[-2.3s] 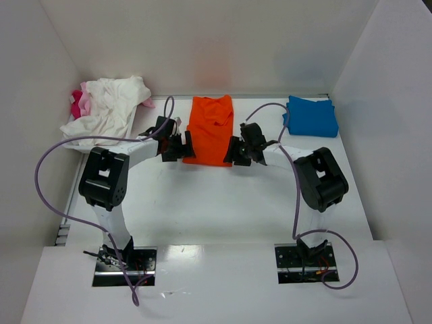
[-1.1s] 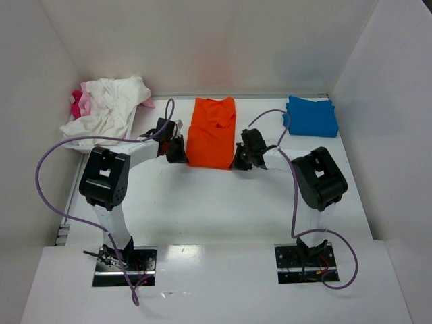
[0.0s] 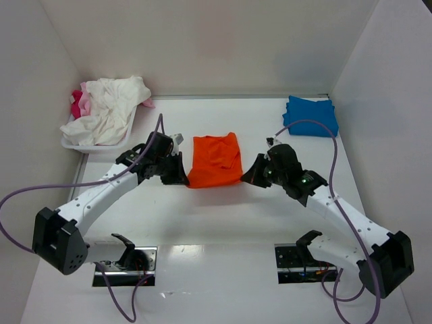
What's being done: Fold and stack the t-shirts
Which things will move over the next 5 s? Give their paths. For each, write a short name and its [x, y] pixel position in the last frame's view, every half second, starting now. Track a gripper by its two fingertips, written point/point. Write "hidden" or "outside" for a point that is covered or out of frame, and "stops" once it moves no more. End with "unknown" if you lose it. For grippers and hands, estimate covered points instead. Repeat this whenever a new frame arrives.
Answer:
orange t-shirt: [215, 161] [217, 164] [218, 164] [219, 167] [221, 169] [221, 162] [221, 155] [221, 148] stops
robot's left gripper: [188, 183]/[188, 183] [191, 169]/[191, 169] [193, 171]/[193, 171] [191, 171]/[191, 171] [195, 173]/[195, 173] [200, 160]/[200, 160] [196, 152]/[196, 152] [194, 137]/[195, 136] [184, 131]/[193, 128] [187, 137]/[199, 133] [192, 138]/[202, 134]
robot's right gripper: [242, 178]/[242, 178] [244, 175]/[244, 175] [244, 169]/[244, 169] [247, 168]/[247, 168] [246, 168]/[246, 168] [248, 152]/[248, 152] [239, 141]/[239, 141] [239, 129]/[239, 129] [235, 121]/[241, 123] [237, 124]/[246, 127] [238, 133]/[245, 135]

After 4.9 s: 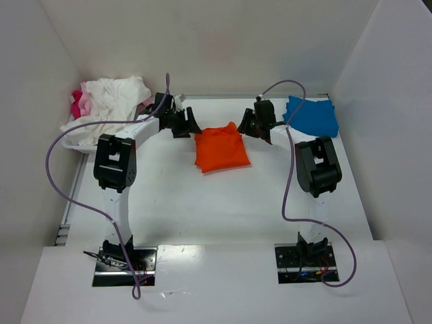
orange t-shirt: [221, 148] [221, 148] [221, 148] [221, 147] [222, 147] [223, 145] [221, 139] [218, 134] [216, 138] [213, 141] [213, 151]
robot's left gripper: [191, 136]/[202, 133] [198, 135]/[202, 133] [202, 135]/[202, 135] [194, 136]/[203, 134] [195, 141]/[202, 139] [199, 139]/[199, 139] [198, 127]/[198, 127] [196, 117]/[196, 117] [195, 118]/[195, 118] [191, 133]/[191, 133] [188, 131]/[188, 131]
robot's right gripper: [238, 129]/[246, 131] [239, 139]/[240, 139] [240, 137]/[240, 137] [239, 129]/[239, 129] [238, 129]/[238, 129] [238, 126]/[238, 126] [237, 115]/[237, 115] [237, 108]/[237, 108] [240, 115]/[240, 115] [232, 139]/[232, 139] [234, 137]/[234, 137]

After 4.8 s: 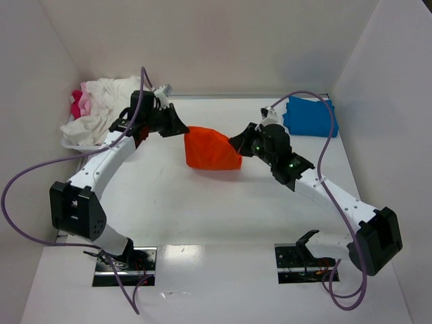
orange t-shirt: [211, 149] [216, 153] [218, 155] [218, 155] [218, 155] [218, 155] [218, 154] [215, 151] stops
robot's left gripper: [189, 130]/[189, 130] [195, 129]/[195, 129] [197, 133]/[197, 133] [192, 136]/[196, 134] [189, 118]/[192, 117] [205, 140]/[205, 140] [201, 143]/[201, 143] [195, 139]/[203, 137] [188, 123]/[199, 121] [200, 156]/[200, 156] [201, 168]/[201, 168]
robot's right gripper: [230, 140]/[230, 140] [239, 137]/[239, 137] [243, 135]/[243, 135] [240, 133]/[247, 136] [246, 119]/[246, 119] [232, 137]/[232, 137] [233, 142]/[233, 142] [245, 136]/[245, 136] [246, 121]/[246, 121] [230, 147]/[230, 147] [229, 153]/[229, 153]

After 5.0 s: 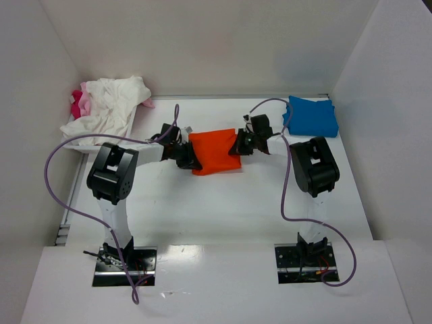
orange t-shirt: [215, 152] [215, 152] [215, 152] [215, 152] [215, 152] [216, 151] [236, 139] [269, 125] [301, 112] [308, 111] [310, 112]
robot's left gripper: [201, 168]/[202, 168] [190, 165]/[201, 163] [182, 152]/[198, 148] [179, 152]/[194, 147] [175, 152]/[190, 147] [171, 152]/[186, 147] [171, 154]/[186, 149] [170, 153]/[184, 148] [170, 151]/[184, 145] [170, 154]/[185, 148] [170, 155]/[185, 149]
robot's right gripper: [229, 153]/[229, 153] [238, 146]/[241, 147] [232, 139]/[249, 142] [232, 145]/[248, 149] [224, 146]/[239, 148] [231, 148]/[231, 148] [249, 133]/[249, 133] [283, 99]/[283, 99] [318, 100]/[318, 100] [329, 100]/[329, 100] [333, 108]/[335, 108]

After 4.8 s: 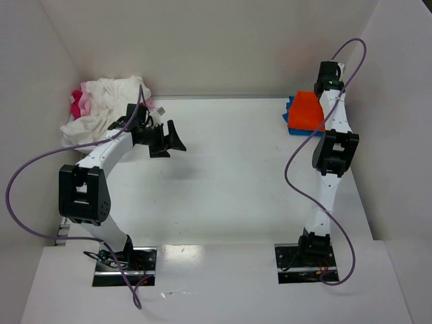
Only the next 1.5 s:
robot's left gripper: [170, 156]/[185, 149] [171, 155]/[186, 149] [167, 140]/[183, 136] [149, 122]/[170, 120]
robot's right gripper: [333, 105]/[333, 105] [324, 107]/[344, 109] [312, 94]/[335, 100] [304, 120]/[325, 130]

